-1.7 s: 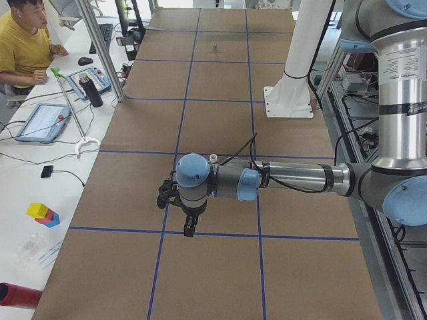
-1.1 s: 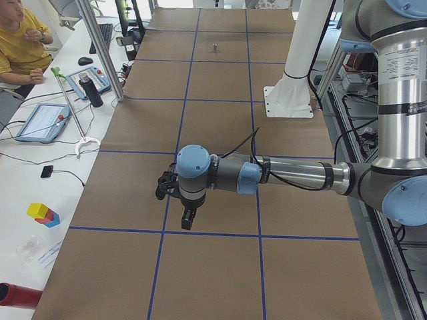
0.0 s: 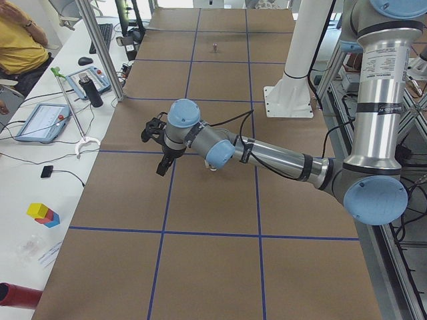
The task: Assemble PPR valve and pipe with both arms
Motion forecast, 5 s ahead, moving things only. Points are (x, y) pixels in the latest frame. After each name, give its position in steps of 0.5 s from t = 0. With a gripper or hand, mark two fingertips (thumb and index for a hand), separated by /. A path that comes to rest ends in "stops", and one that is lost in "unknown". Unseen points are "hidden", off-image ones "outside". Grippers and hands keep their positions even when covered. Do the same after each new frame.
white PPR valve with handle: (213, 163) (213, 163) (213, 163) (213, 163) (213, 163) (213, 163) (213, 163) (213, 163) (212, 161) (207, 142) (203, 122)
hand on the left: (5, 107)/(9, 112) (12, 102)/(14, 108) (19, 98)/(19, 104) (24, 95)/(24, 101) (24, 95)/(24, 101) (24, 95)/(24, 101) (24, 95)/(24, 101) (24, 95)/(24, 101) (24, 94)/(24, 100) (22, 87)/(21, 94) (19, 80)/(18, 87)
robot's left gripper: (163, 173)/(175, 155) (172, 156)/(183, 142) (191, 157)/(200, 142) (206, 161)/(213, 147) (210, 164)/(217, 150) (211, 165)/(218, 151) (211, 167)/(218, 153) (211, 167)/(217, 154) (211, 163)/(215, 156) (208, 152)/(211, 145) (200, 126)/(202, 120)

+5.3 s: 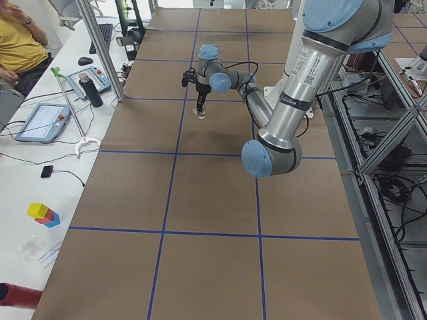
white PPR valve with handle: (200, 112) (200, 101) (201, 91) (202, 93) (203, 94) (204, 94) (204, 94) (204, 94) hidden hidden hidden
hand on the left: (18, 77)/(16, 83) outside outside outside outside outside outside (19, 97)/(19, 103) stops
robot's left gripper: (200, 112)/(202, 106) (199, 93)/(201, 88) (200, 91)/(202, 86) (201, 94)/(203, 89) (202, 95)/(204, 90) (202, 95)/(204, 89) (197, 92)/(201, 82) (187, 91)/(193, 80) (166, 117)/(176, 106) (146, 171)/(161, 157) (156, 203)/(169, 183)
robot's right gripper: (211, 6)/outside (211, 6)/outside (211, 6)/outside (211, 6)/outside (211, 6)/outside (211, 6)/outside (211, 6)/outside (211, 6)/(209, 0) (210, 6)/outside (207, 7)/(207, 2) (209, 20)/(210, 15)

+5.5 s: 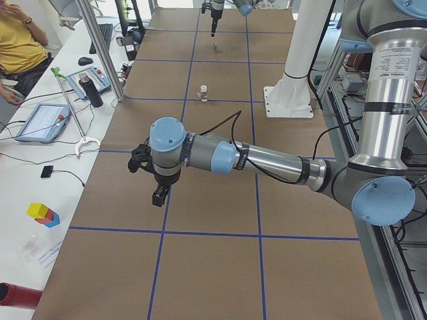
small metal pipe fitting: (215, 47) (215, 47) (215, 47) (215, 48) (216, 48) (216, 48) (211, 49) (206, 49) (200, 49) (198, 53) (201, 63)
robot's left gripper: (161, 203)/(172, 180) (162, 203)/(172, 180) (162, 203)/(172, 181) (162, 203)/(172, 181) (162, 204)/(173, 181) (162, 203)/(173, 181) (162, 204)/(173, 181) (165, 213)/(173, 189) (183, 239)/(185, 214) (187, 244)/(189, 219) (186, 244)/(189, 219)
robot's right gripper: (212, 37)/(213, 30) (210, 43)/(211, 37) (212, 47)/(212, 43) (214, 48)/(214, 43) (215, 49)/(215, 44) (215, 49)/(215, 45) (215, 48)/(215, 46) (209, 48)/(209, 46) (200, 48)/(200, 46) (196, 49)/(196, 46) (201, 59)/(202, 56)

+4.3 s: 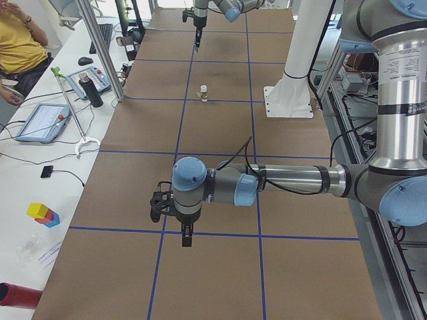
small metal pipe fitting: (197, 49) (200, 58) (202, 67) (205, 77) (204, 80) (203, 82) stops
robot's right gripper: (197, 47)/(197, 45) (198, 53)/(199, 51) (205, 65)/(206, 63) (206, 75)/(207, 73) (203, 79)/(205, 77) (202, 81)/(203, 79) (203, 82)/(205, 80) (205, 84)/(206, 81) (205, 84)/(206, 82) (203, 85)/(206, 79) (200, 83)/(204, 74)

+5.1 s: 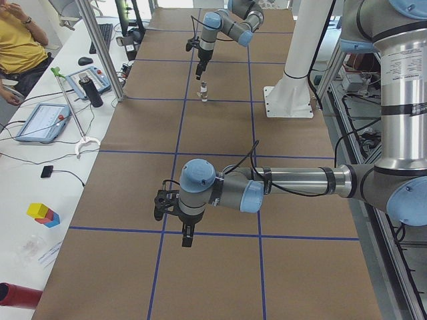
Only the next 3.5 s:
hand on the right: (7, 12)/(2, 7) (9, 12)/(5, 7) (13, 13)/(10, 8) (18, 14)/(15, 9) (21, 14)/(19, 9) (26, 17)/(26, 12) (45, 29)/(47, 26) (63, 42)/(68, 40)
robot's left gripper: (186, 242)/(189, 217) (191, 247)/(193, 222) (193, 247)/(196, 222) (192, 245)/(198, 220) stops
robot's right gripper: (197, 80)/(202, 72) (180, 55)/(184, 48) (173, 27)/(174, 21) (184, 17)/(183, 10) (200, 11)/(199, 4) (206, 6)/outside stops

